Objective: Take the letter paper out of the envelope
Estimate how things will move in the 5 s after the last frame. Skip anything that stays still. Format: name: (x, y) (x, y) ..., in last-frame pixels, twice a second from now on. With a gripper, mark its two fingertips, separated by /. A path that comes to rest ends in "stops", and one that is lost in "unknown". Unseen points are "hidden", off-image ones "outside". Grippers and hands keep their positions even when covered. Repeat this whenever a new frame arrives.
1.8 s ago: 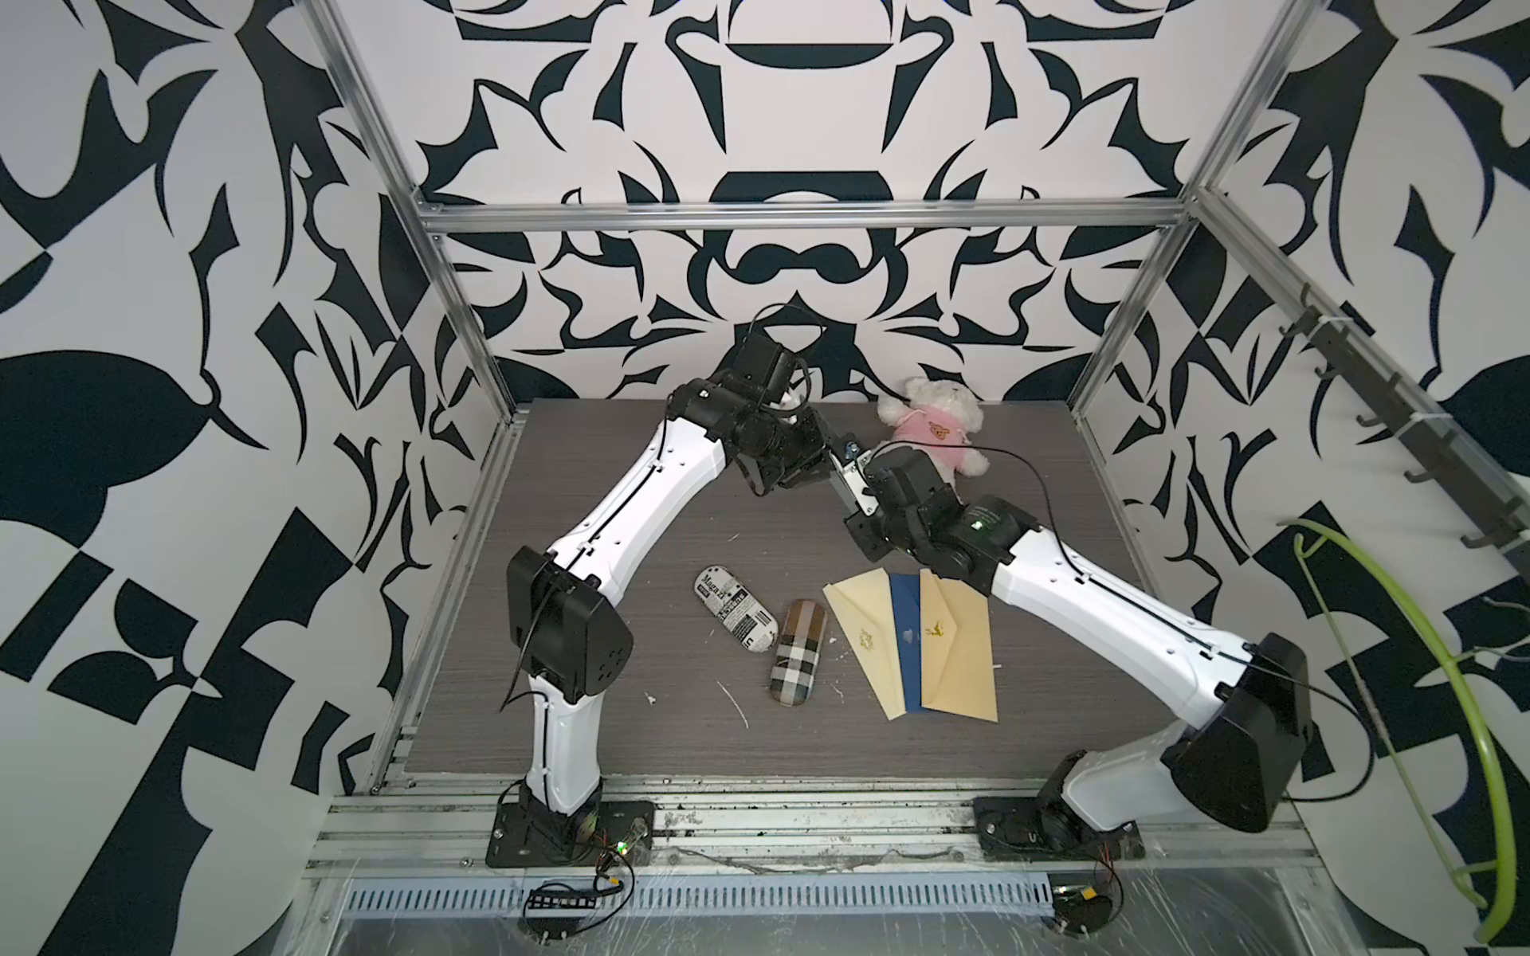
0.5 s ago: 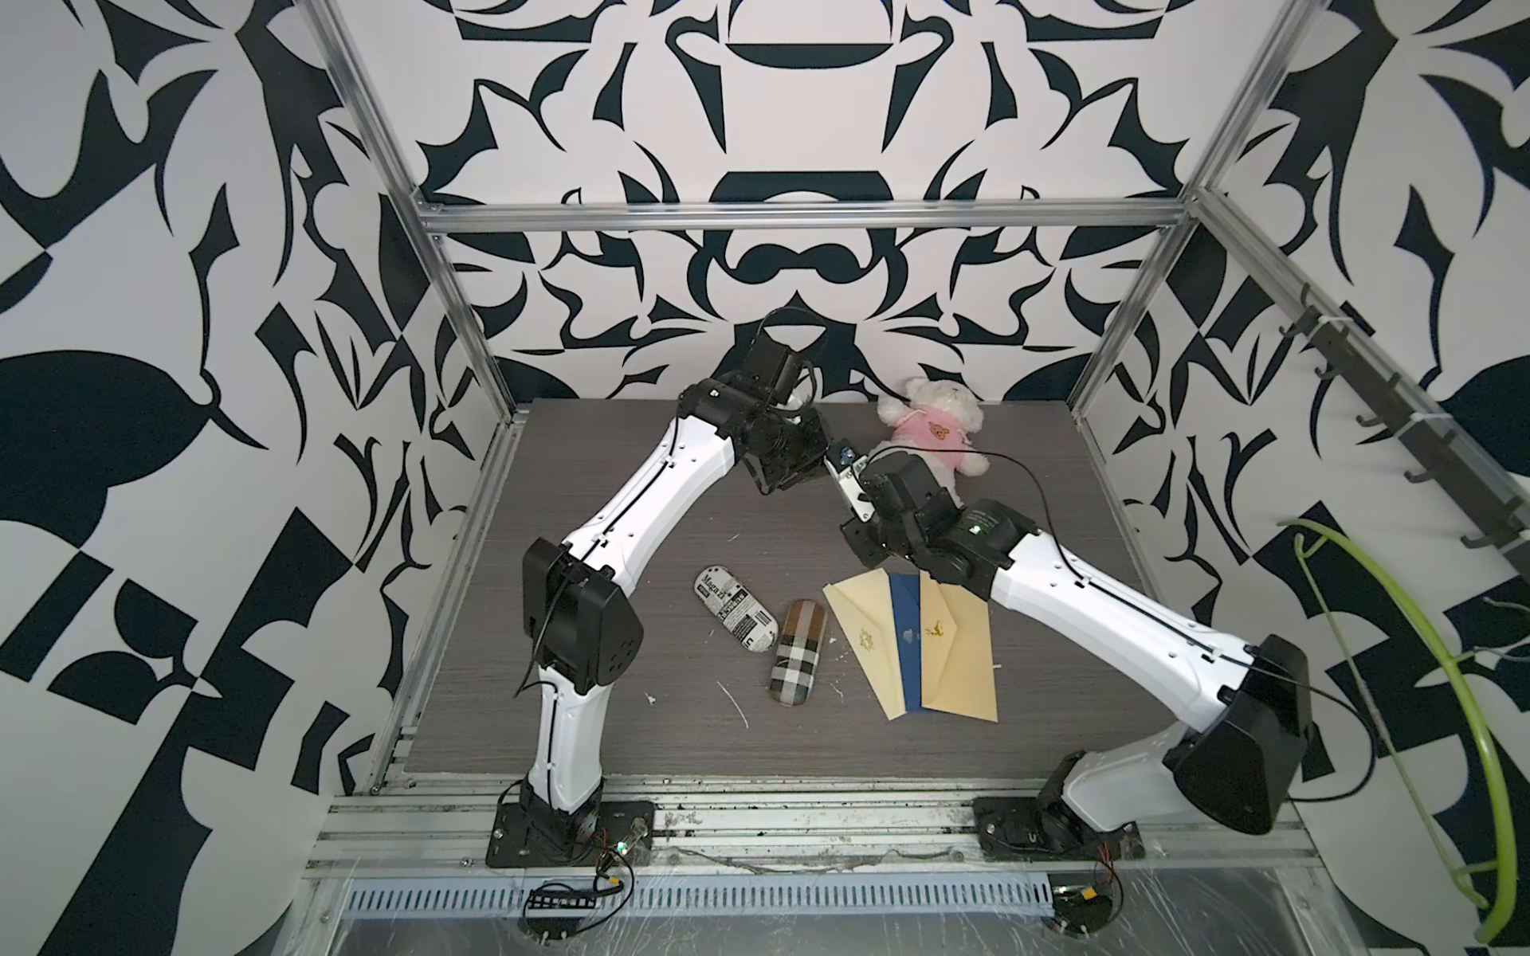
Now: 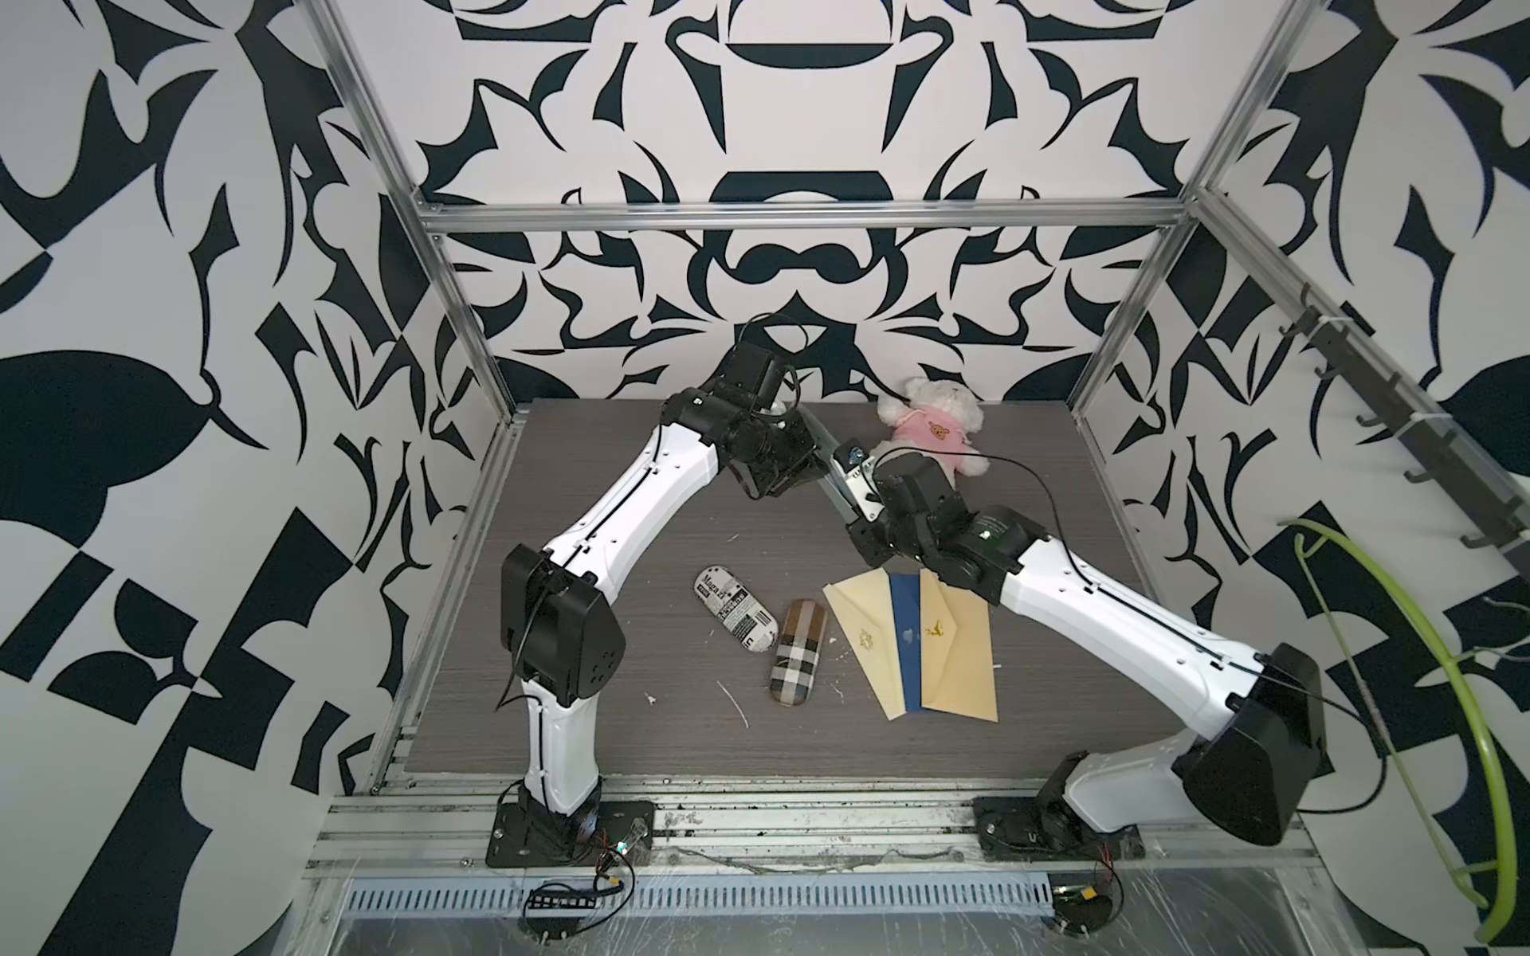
grey-blue envelope: (834, 471) (834, 471) (838, 478) (843, 486) (846, 501) (846, 506) (846, 505) (845, 510) (846, 516) (863, 492) (980, 435)
white letter paper with red border: hidden hidden hidden hidden hidden hidden hidden hidden (851, 495) (863, 440) (820, 402)
robot's left gripper: (829, 473)/(829, 472) (832, 472)/(832, 471) (837, 474)/(838, 473) (837, 476)/(837, 476) (841, 489)/(846, 486) (838, 497)/(852, 489) (839, 494)/(851, 486) (846, 488)/(847, 488) (846, 475)/(847, 475) (854, 417)/(854, 417) (820, 412)/(820, 412)
robot's right gripper: (859, 509)/(861, 508) (859, 511)/(860, 509) (852, 517)/(854, 516) (855, 519)/(856, 518) (859, 521)/(861, 520) (861, 520)/(863, 519) (860, 521)/(861, 520) (861, 521)/(863, 520) (868, 534)/(869, 533) (885, 522)/(886, 522) (979, 471)/(981, 471)

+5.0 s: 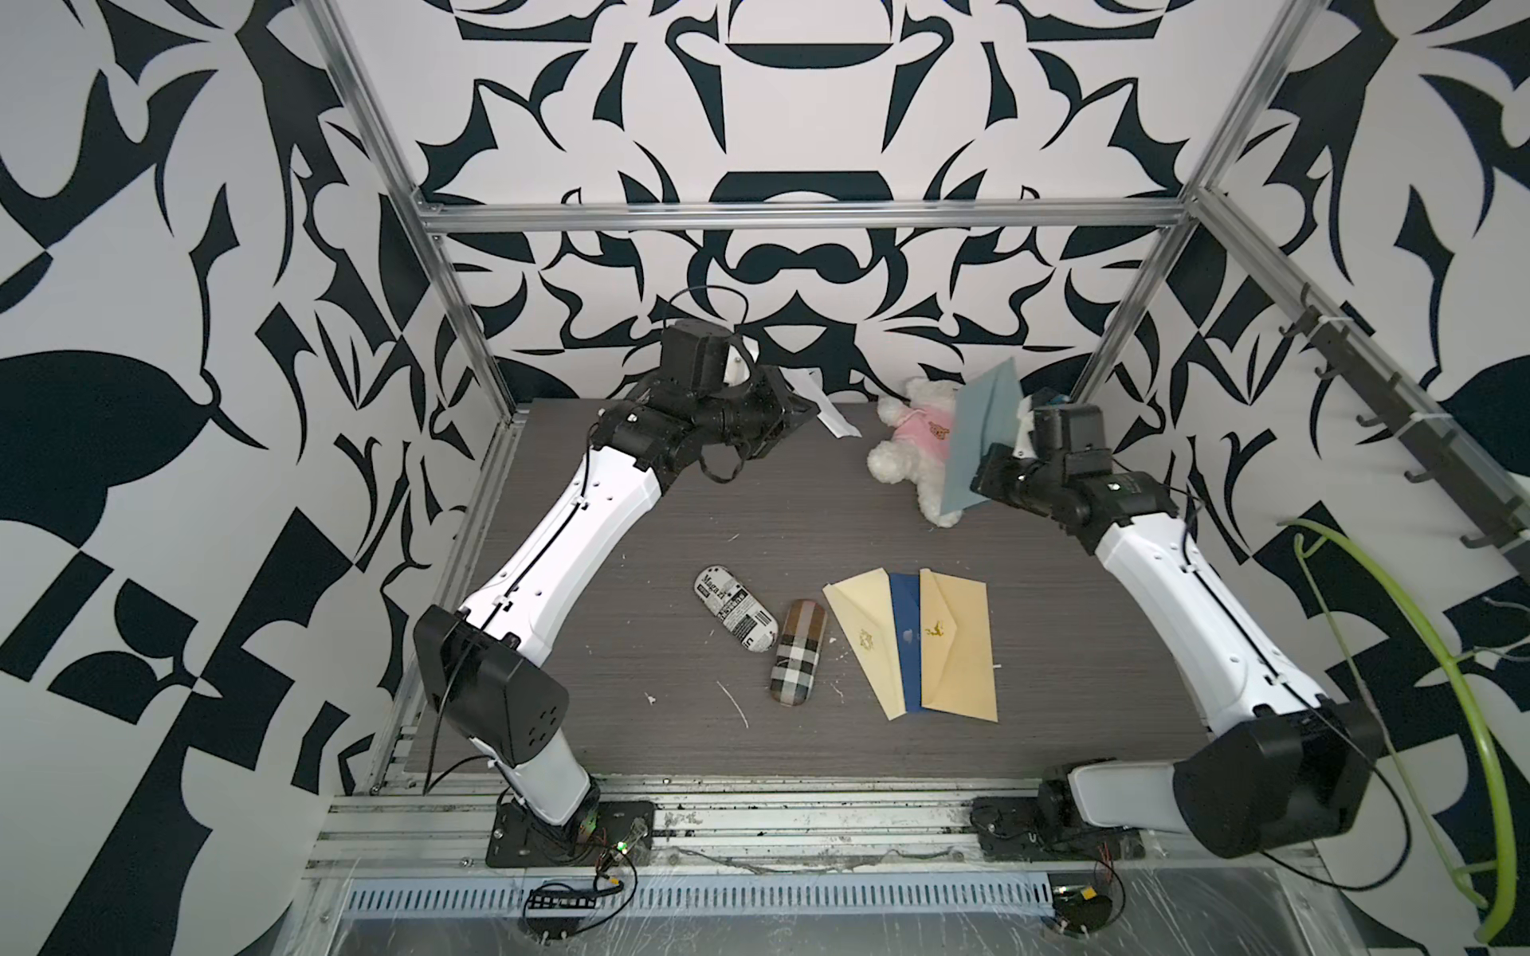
grey-blue envelope: (980, 435) (1006, 481) (1017, 509) (1005, 512) (992, 514) stops
white letter paper with red border: (820, 402) (817, 428) (814, 449) (809, 453) (796, 442) (820, 440) stops
robot's left gripper: (820, 412)/(820, 412) (813, 454)/(813, 454) (813, 453)/(813, 453) (808, 465)/(808, 464) (791, 446)/(791, 446) (811, 443)/(811, 443) stops
robot's right gripper: (979, 471)/(981, 471) (1041, 508)/(1043, 509) (1017, 524)/(1018, 525) (1022, 543)/(1035, 553) (1018, 458)/(1047, 471) (929, 457)/(947, 481) (873, 451)/(882, 483) (864, 448)/(869, 474) stops

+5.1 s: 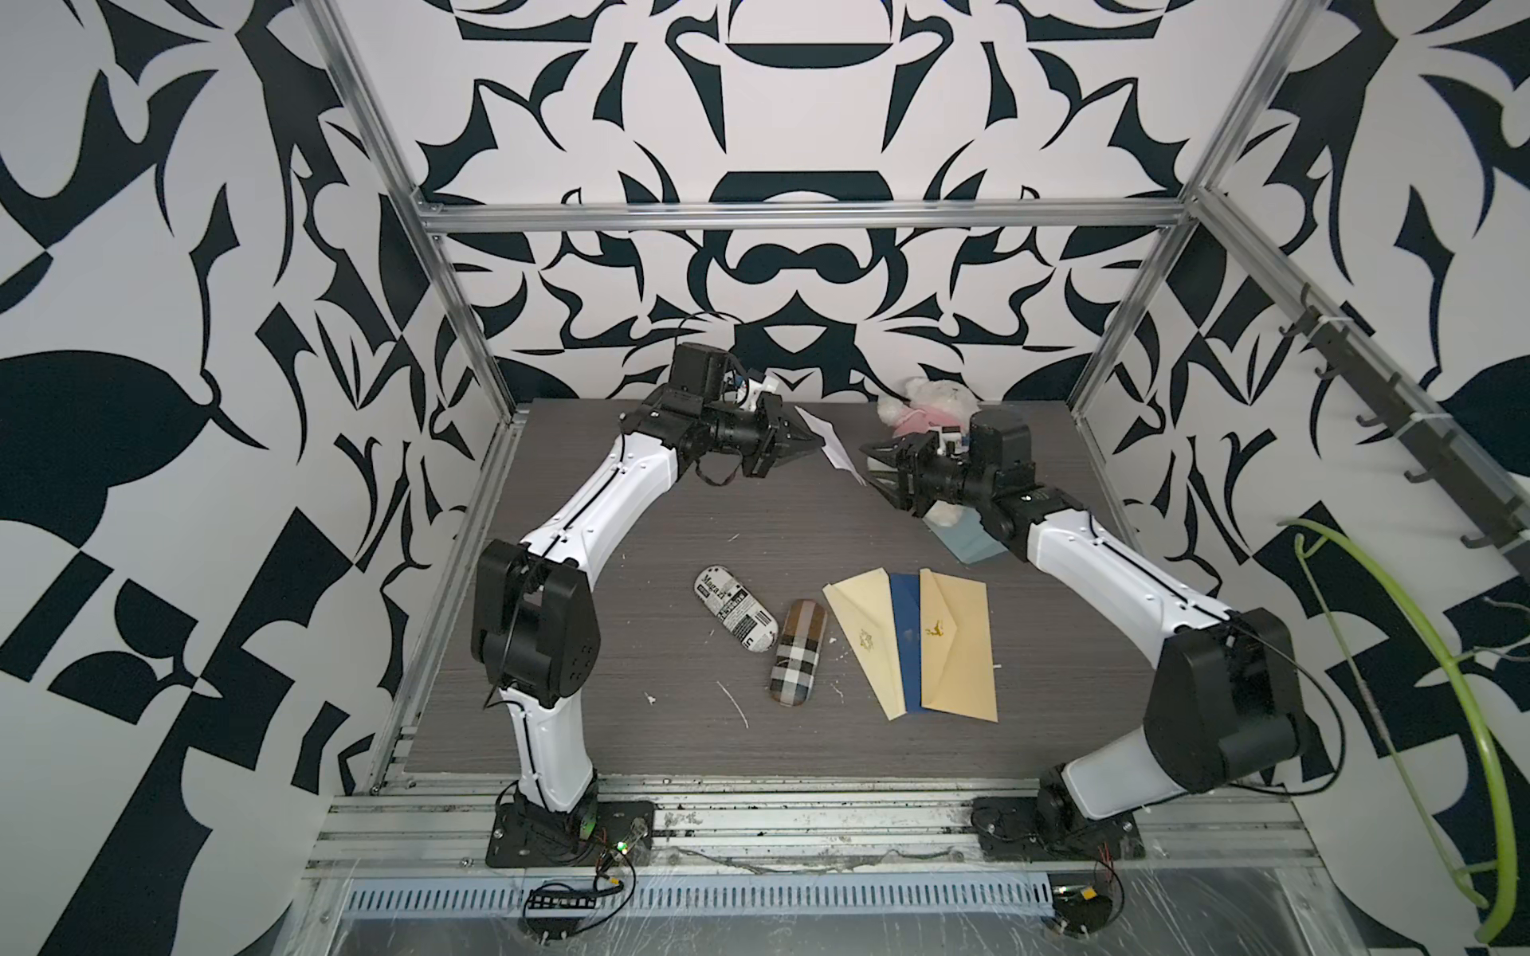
white letter paper with red border: (827, 442) (832, 440) (834, 440) (832, 440) (830, 440) (833, 440) (835, 440) (843, 447) (863, 460) (876, 462) (834, 468)
robot's left gripper: (822, 444)/(823, 444) (822, 444)/(822, 443) (822, 444)/(822, 443) (822, 444)/(822, 444) (823, 444)/(823, 444) (826, 444)/(827, 444) (828, 445)/(829, 445) (829, 448)/(831, 446) (793, 448)/(828, 418) (786, 458)/(820, 443) (782, 460)/(808, 460)
robot's right gripper: (860, 449)/(863, 474) (864, 453)/(867, 482) (862, 458)/(866, 483) (864, 454)/(870, 479) (864, 446)/(868, 468) (866, 456)/(867, 468) (866, 458)/(867, 470) (874, 465)/(874, 467) (896, 412)/(897, 413) (887, 429)/(888, 429) (853, 441)/(854, 441)

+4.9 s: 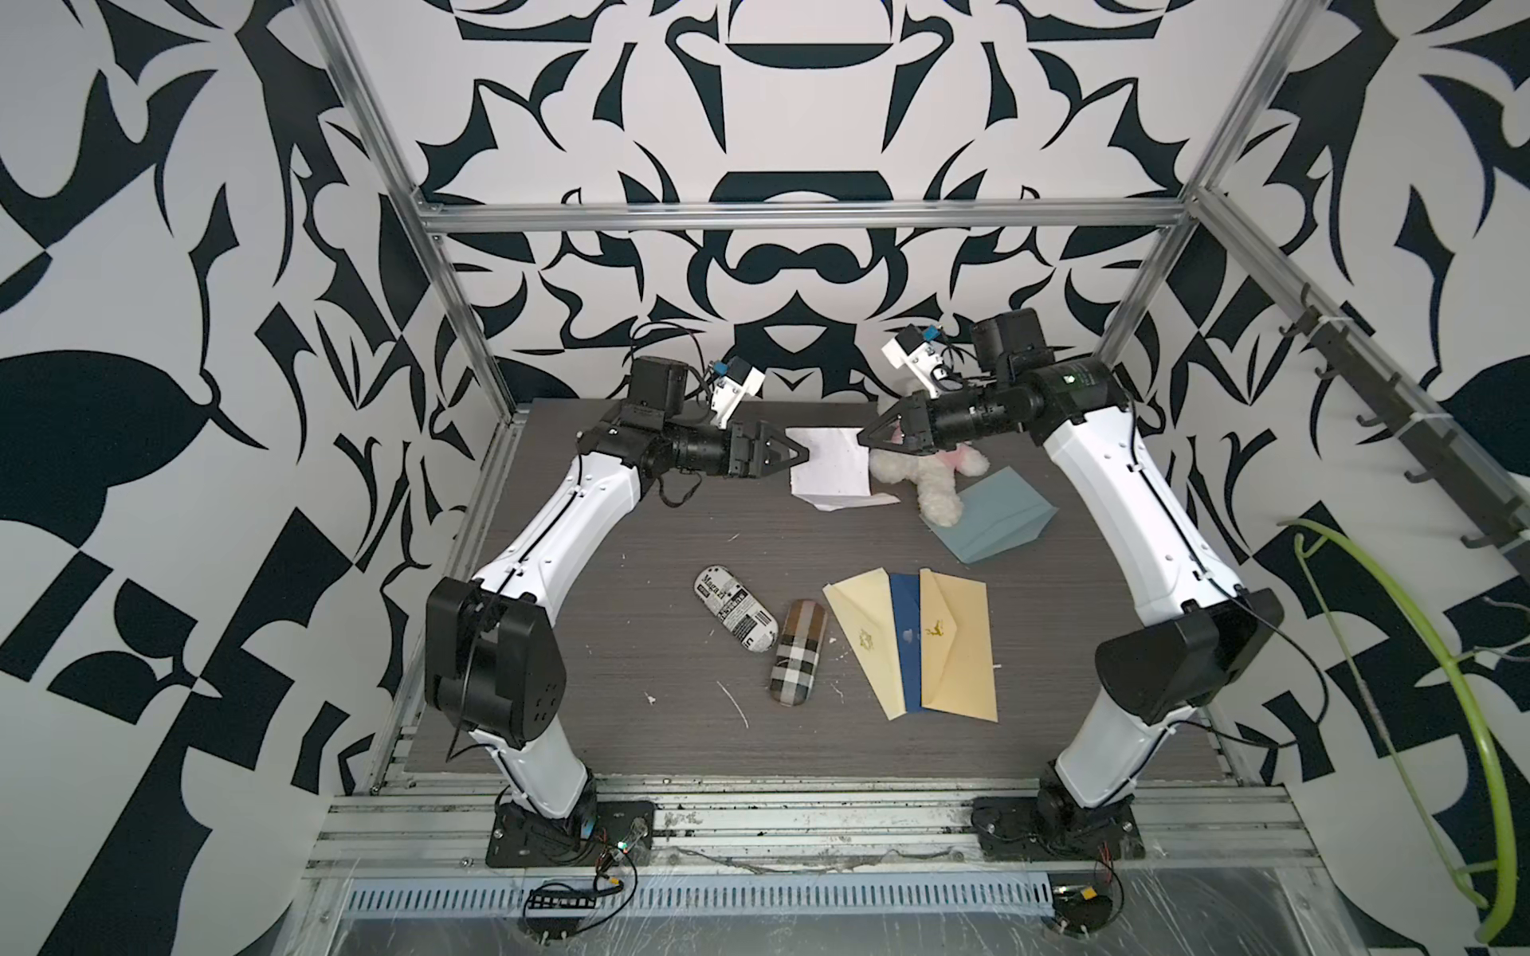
white letter paper with red border: (837, 468) (814, 466) (794, 458) (793, 446) (813, 448) (826, 443) (834, 449) (840, 456) stops
robot's left gripper: (782, 459)/(809, 457) (765, 472)/(783, 472) (777, 469)/(778, 469) (784, 449)/(784, 449) (811, 439)/(811, 439) (819, 426)/(819, 425) (827, 432)/(827, 432) (828, 427)/(828, 427) (827, 432)/(827, 432) (820, 448)/(830, 419) (820, 454)/(826, 440)
robot's right gripper: (858, 440)/(859, 440) (838, 439)/(838, 439) (827, 432)/(827, 433) (858, 422)/(864, 434) (855, 436)/(857, 441) (882, 431)/(882, 436) (864, 438)/(861, 442) (862, 458)/(861, 461) stops

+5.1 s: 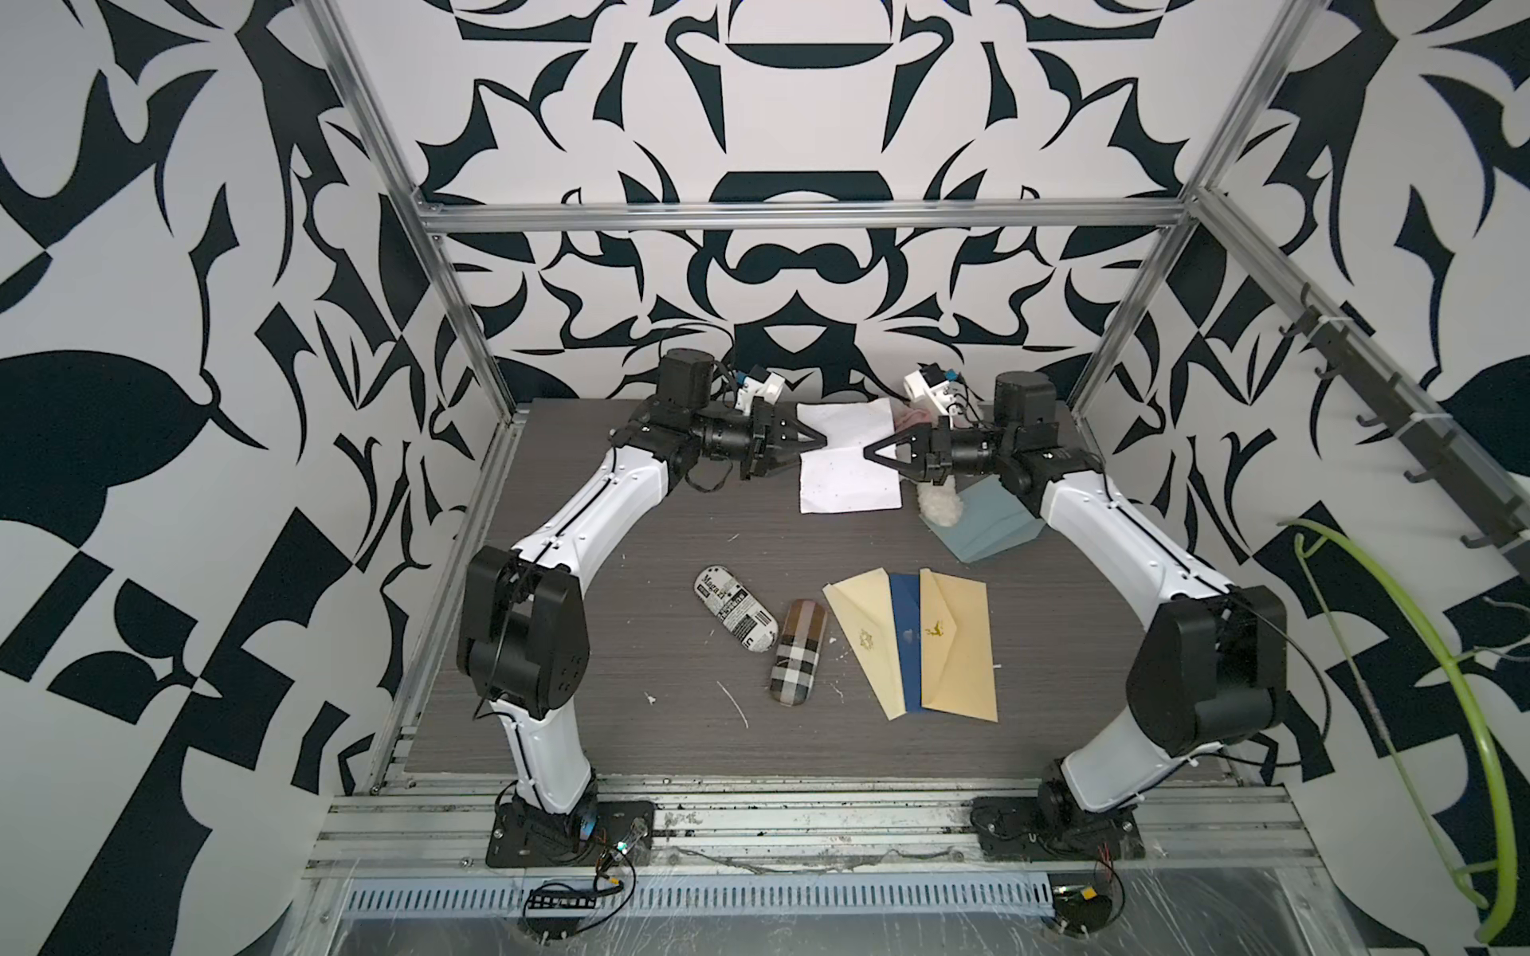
white letter paper with red border: (849, 456) (846, 458) (784, 492) (657, 580) (600, 627) (593, 644) (586, 676) (585, 688) stops
robot's left gripper: (822, 454)/(827, 443) (825, 454)/(825, 453) (796, 462)/(797, 461) (603, 580)/(603, 580) (596, 603)/(597, 603) (602, 626)/(602, 626) (596, 639)/(596, 638) (587, 662)/(587, 661) (582, 672)/(578, 629) (577, 660)/(575, 608) (598, 575)/(615, 520)
robot's right gripper: (864, 454)/(864, 454) (864, 464)/(864, 465) (875, 480)/(890, 489) (870, 488)/(894, 487) (860, 499)/(883, 498) (865, 509)/(888, 508) (864, 511)/(887, 509) (861, 525)/(882, 523) (859, 527)/(881, 525) (865, 534)/(887, 534) (884, 528)/(908, 533)

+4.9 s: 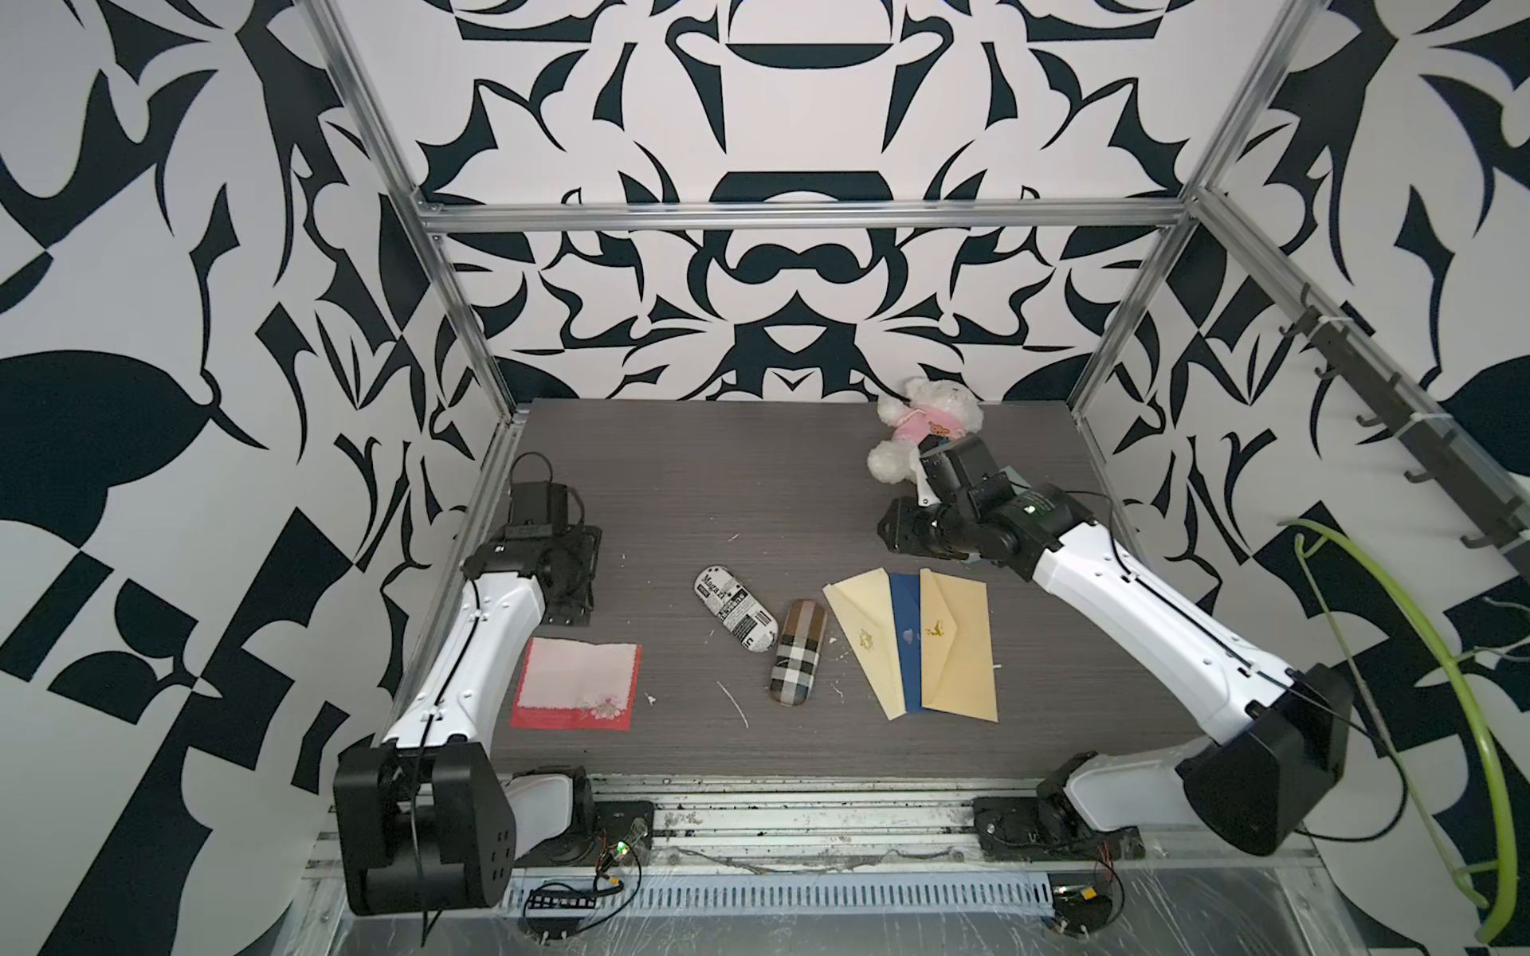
tan envelope: (956, 645) (956, 645) (956, 645) (956, 645) (956, 645) (930, 589) (903, 533) (857, 497) (829, 487) (816, 485) (778, 425)
robot's left gripper: (582, 606)/(590, 549) (730, 556)/(764, 526) (823, 604)/(858, 590) (836, 612)/(871, 599) (838, 610)/(874, 596) (836, 589)/(872, 571) (789, 482)/(818, 436) (760, 508)/(777, 450) (759, 522)/(770, 471) (764, 478)/(764, 478) (733, 425)/(733, 425)
robot's right gripper: (879, 529)/(903, 533) (945, 550)/(972, 560) (948, 596)/(970, 613) (930, 612)/(950, 629) (914, 630)/(925, 638) (915, 615)/(916, 616) (890, 535)/(892, 535) (873, 511)/(875, 509) (844, 500)/(844, 499) (820, 486)/(820, 484) (827, 481)/(874, 437)

